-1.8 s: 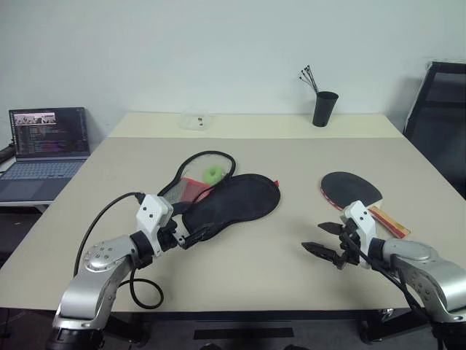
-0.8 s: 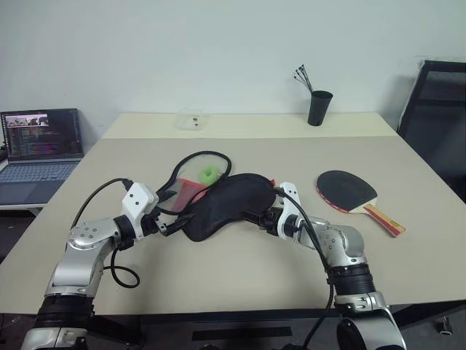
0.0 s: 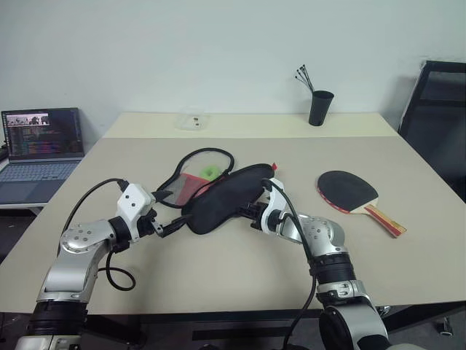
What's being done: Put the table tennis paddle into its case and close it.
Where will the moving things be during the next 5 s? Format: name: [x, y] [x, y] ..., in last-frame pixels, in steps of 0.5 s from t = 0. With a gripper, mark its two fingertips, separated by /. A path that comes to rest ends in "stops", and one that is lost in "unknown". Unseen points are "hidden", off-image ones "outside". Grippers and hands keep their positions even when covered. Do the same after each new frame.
black and red paddle case: [215, 190] [232, 202] [243, 204] [246, 196] [248, 194] [247, 195] [244, 195] [245, 197] [249, 200] [250, 199] [253, 200]
green ring zipper pull: [210, 174] [219, 178] [224, 182] [225, 182] [225, 182] [224, 182] [222, 183] [221, 183] [221, 182] [221, 182] [224, 182]
left gripper: [173, 192]/[191, 215] [180, 193]/[198, 216] [187, 193]/[205, 218] [195, 194]/[212, 218] [206, 192]/[222, 217] [212, 191]/[228, 216] [212, 192]/[227, 217] [210, 193]/[225, 218] [209, 192]/[224, 217] [210, 193]/[225, 219] [217, 189]/[231, 216]
right gripper: [238, 206]/[236, 211] [265, 218]/[263, 222] [285, 212]/[283, 217] [292, 198]/[291, 202] [298, 194]/[295, 198] [296, 199]/[291, 203] [283, 204]/[278, 209] [284, 204]/[280, 209] [296, 202]/[293, 206] [303, 195]/[296, 201] [346, 193]/[331, 203]

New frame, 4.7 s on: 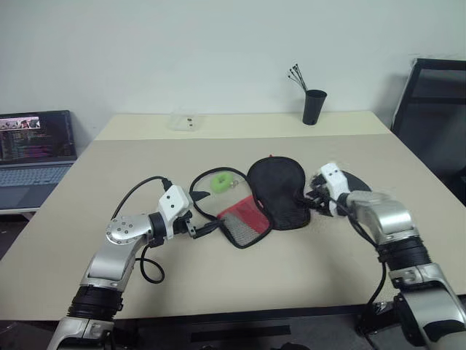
table tennis paddle: [347, 195] [353, 197] [352, 196] [343, 193] [304, 178] [277, 176] [277, 182] stops
left gripper: [210, 193]/[226, 219] [221, 186]/[235, 214] [225, 186]/[239, 215] [227, 187]/[240, 216] [226, 190]/[239, 217] [224, 192]/[238, 220] [222, 196]/[235, 224] [220, 198]/[233, 225] [217, 199]/[231, 226] [194, 213]/[201, 225] [225, 194]/[228, 199]
right gripper: [305, 192]/[296, 200] [374, 193]/[355, 205] [372, 201]/[355, 210] [360, 206]/[349, 210] [315, 194]/[309, 198] [285, 193]/[281, 197] [284, 198]/[280, 202] [284, 198]/[280, 202] [282, 182]/[274, 195] [300, 188]/[285, 209] [309, 194]/[294, 215]

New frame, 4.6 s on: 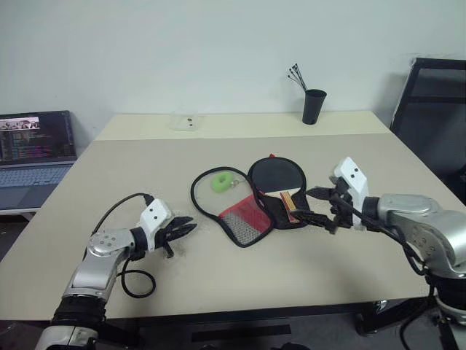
left gripper: [194, 218]/[197, 225] [233, 188]/[236, 193] [258, 170]/[260, 173] [224, 195]/[226, 197] [209, 213]/[211, 215] [218, 205]/[220, 207] [221, 191]/[223, 193] [210, 193]/[212, 195] [205, 203]/[207, 205] [211, 204]/[212, 207] [217, 206]/[218, 208]
right gripper: [305, 192]/[289, 213] [310, 194]/[295, 215] [316, 196]/[301, 218] [319, 201]/[305, 222] [315, 204]/[302, 225] stops

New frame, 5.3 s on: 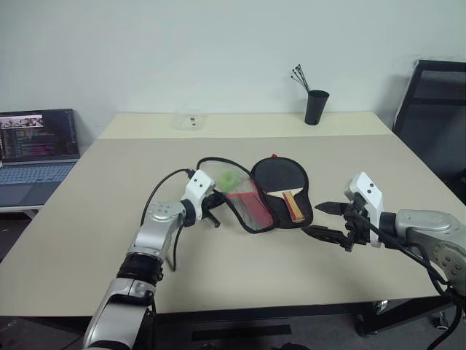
table tennis paddle: [281, 184] [281, 184] [281, 184] [275, 183] [274, 183] [272, 183] [267, 184] [261, 186] [250, 207] [241, 229] [242, 232]
black and red paddle case: [256, 194] [277, 182] [282, 190] [276, 189] [274, 189] [273, 189] [268, 189] [262, 190] [249, 214] [240, 240] [241, 243]
green ring zipper pull: [229, 181] hidden [228, 181] [223, 182] [222, 182] [221, 182] [216, 183] [211, 184] [208, 189] [205, 196] [204, 198]
left gripper: [226, 195]/[227, 198] [258, 179]/[259, 182] [261, 184]/[263, 186] [221, 178]/[222, 180] [214, 176]/[216, 178] [208, 174]/[210, 176] [204, 189]/[205, 191] [199, 207]/[200, 210] [197, 237]/[198, 240] [197, 265]/[197, 268] [197, 257]/[197, 260]
right gripper: [314, 207]/[301, 229] [323, 206]/[309, 227] [326, 203]/[311, 223] [323, 182]/[304, 192] [314, 180]/[294, 194] [305, 179]/[285, 196] [293, 187]/[280, 198] [280, 197]/[275, 201] [265, 223]/[261, 227] [257, 249]/[253, 254] [265, 240]/[256, 252]

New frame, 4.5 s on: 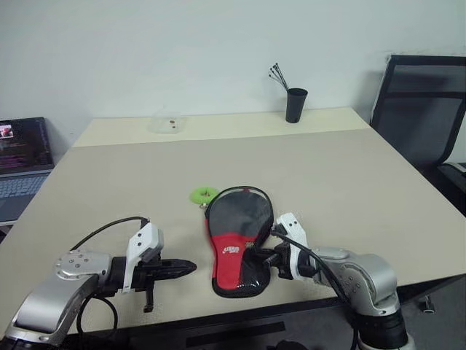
black and red paddle case: [240, 240] [241, 243] [243, 245] [244, 247] stops
left gripper: [197, 265]/[197, 268] [197, 257]/[197, 260] [197, 249]/[198, 252] [198, 229]/[199, 232] [177, 196]/[196, 211] [191, 191]/[211, 199] [206, 195]/[215, 203] [208, 198]/[212, 203] [227, 197]/[230, 200] [251, 194]/[254, 197] [274, 191]/[277, 194]
right gripper: [257, 249]/[253, 254] [265, 240]/[256, 252] [273, 231]/[258, 250] [275, 217]/[254, 237] [247, 217]/[229, 236] [243, 217]/[225, 236] [243, 217]/[225, 236] [239, 221]/[220, 240] [240, 223]/[221, 242] [242, 224]/[224, 243] [244, 226]/[226, 244]

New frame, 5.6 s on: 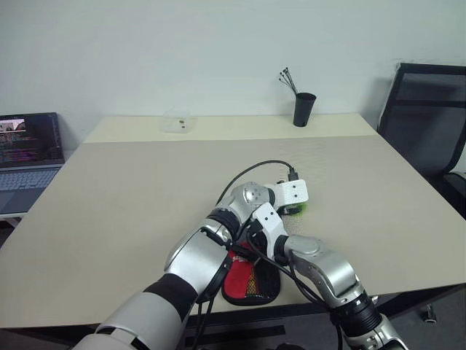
table tennis paddle: [247, 236] [246, 236] [246, 236] [246, 236] [246, 236] [247, 236] [250, 237] [254, 238] stops
black and red paddle case: [247, 246] [245, 247] [245, 247] [245, 247] [245, 247] [247, 247] [250, 248] [254, 249] stops
green ring zipper pull: [293, 206] [289, 202] [287, 201] [287, 201] [286, 200] [289, 202] [300, 215] [309, 247] [307, 287] [301, 316] [299, 318]
left gripper: [297, 206]/[300, 210] [276, 184]/[291, 195] [250, 162]/[264, 182] [252, 195]/[257, 209] [257, 213]/[260, 219] [261, 223]/[264, 226] [269, 228]/[271, 231] [278, 233]/[280, 236] [282, 234]/[284, 237] stops
right gripper: [243, 227]/[226, 245] [242, 227]/[225, 245] [262, 209]/[245, 225] [283, 192]/[265, 206] [290, 188]/[272, 202] [290, 195]/[281, 204] [296, 213]/[293, 218] [303, 243]/[300, 247] [298, 282]/[295, 288] [292, 305]/[287, 313] [290, 279]/[286, 292]

